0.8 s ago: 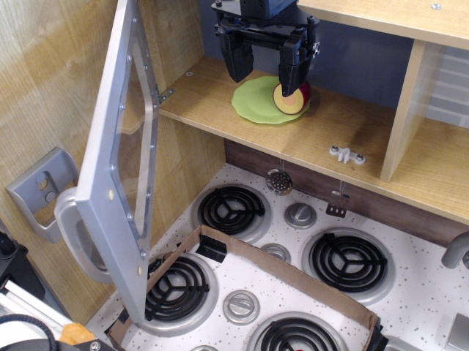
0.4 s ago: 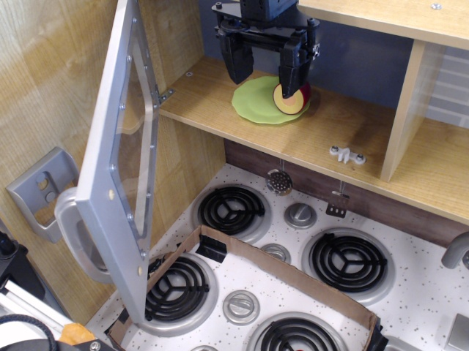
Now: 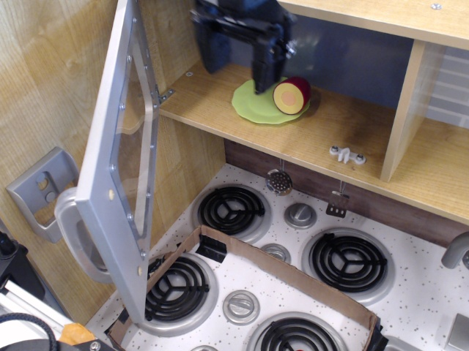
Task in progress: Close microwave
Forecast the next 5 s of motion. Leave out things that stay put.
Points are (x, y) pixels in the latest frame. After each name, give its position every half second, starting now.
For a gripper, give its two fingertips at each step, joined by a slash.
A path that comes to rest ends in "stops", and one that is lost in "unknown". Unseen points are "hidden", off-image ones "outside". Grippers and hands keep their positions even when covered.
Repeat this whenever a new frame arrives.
grey microwave door: (126, 143) (126, 143) (126, 143) (126, 143) (126, 143) (147, 138) (183, 130) (219, 122) (246, 107) (264, 91) (271, 83)
black robot gripper: (211, 72)/(260, 93) (163, 55)/(211, 86) (114, 37)/(160, 76) (59, 47)/(103, 90) (14, 84)/(56, 130) (41, 110)/(84, 149) (104, 118)/(149, 147) (167, 126)/(214, 145) (212, 110)/(256, 129) (236, 92)/(276, 112) (241, 84)/(280, 105)

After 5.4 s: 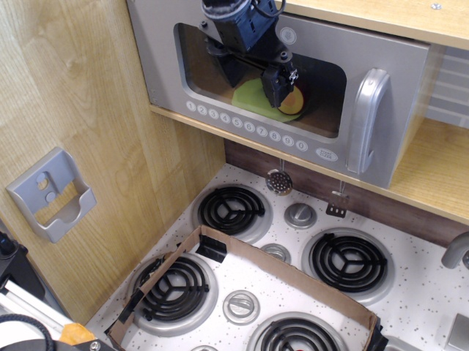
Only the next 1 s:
black robot gripper: (234, 87)/(276, 108) (219, 102)/(263, 123) (215, 105)/(262, 127)

